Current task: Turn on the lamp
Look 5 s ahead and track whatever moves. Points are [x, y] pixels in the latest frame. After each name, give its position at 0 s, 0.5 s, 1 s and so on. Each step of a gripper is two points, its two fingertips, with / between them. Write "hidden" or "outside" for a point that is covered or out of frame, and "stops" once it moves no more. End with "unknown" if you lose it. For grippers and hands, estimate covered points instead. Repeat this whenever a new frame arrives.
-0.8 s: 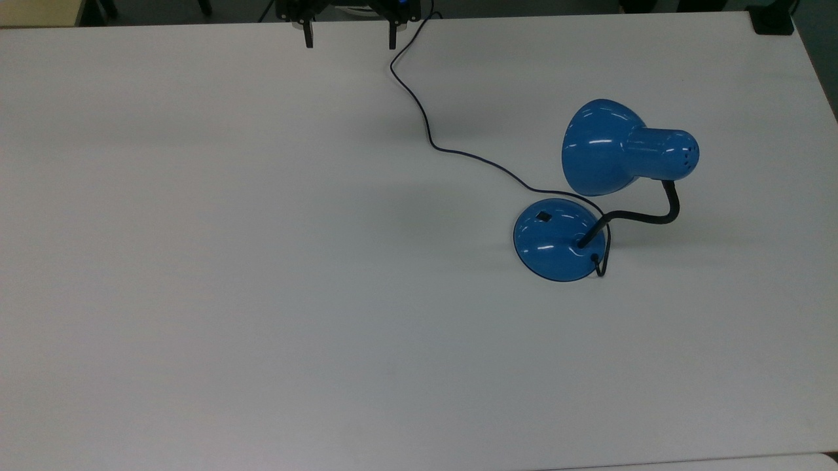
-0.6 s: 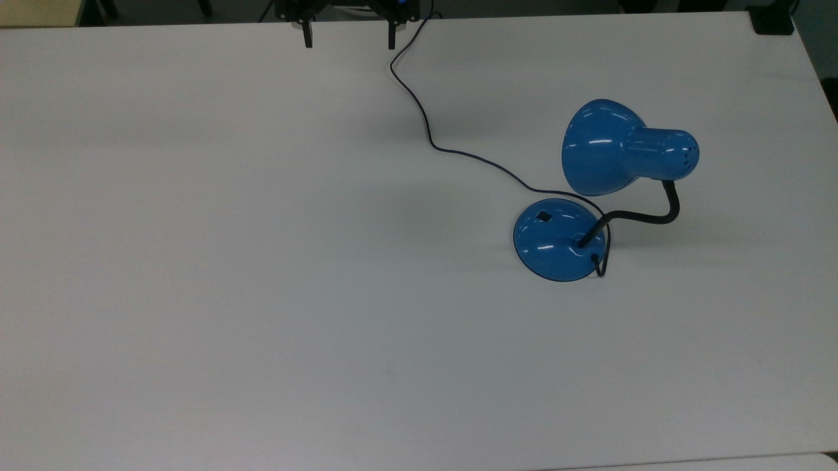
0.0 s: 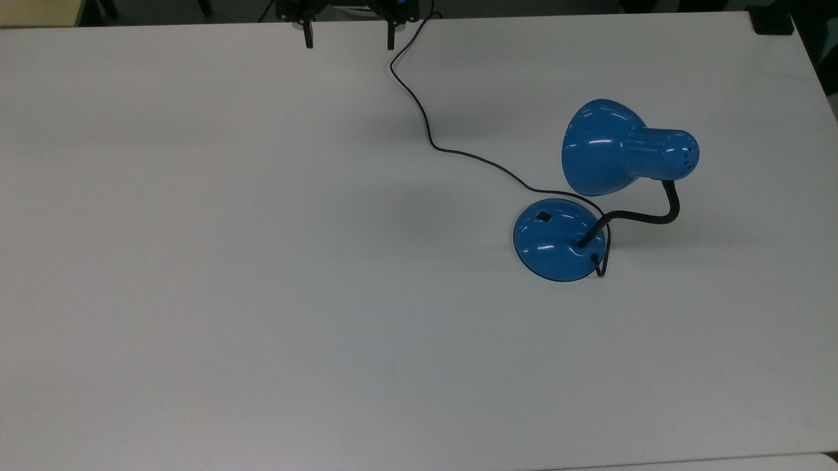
gripper: [314, 41]/[384, 44] [339, 50]/[361, 51] [356, 57]/[357, 57] [400, 102]/[400, 101] [470, 146]/[470, 146] [516, 185]/[516, 185] [541, 201]/[542, 201] [537, 215]/[537, 214] [544, 219]/[545, 218] stops

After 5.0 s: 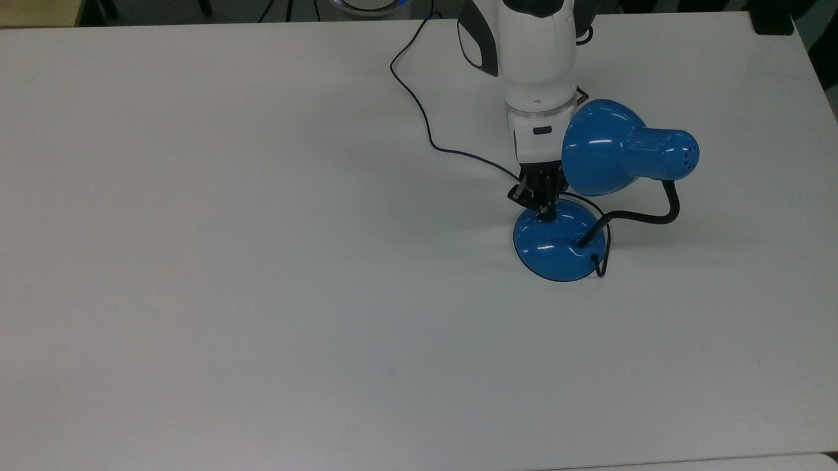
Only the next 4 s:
gripper: [548, 219]/[549, 219] [550, 222]/[551, 222] [540, 221]/[541, 221] [476, 176]/[476, 176] [410, 113]/[412, 113] [365, 77]/[370, 77] [341, 54]/[347, 55] [332, 43]/[362, 50] [312, 31]/[383, 47]

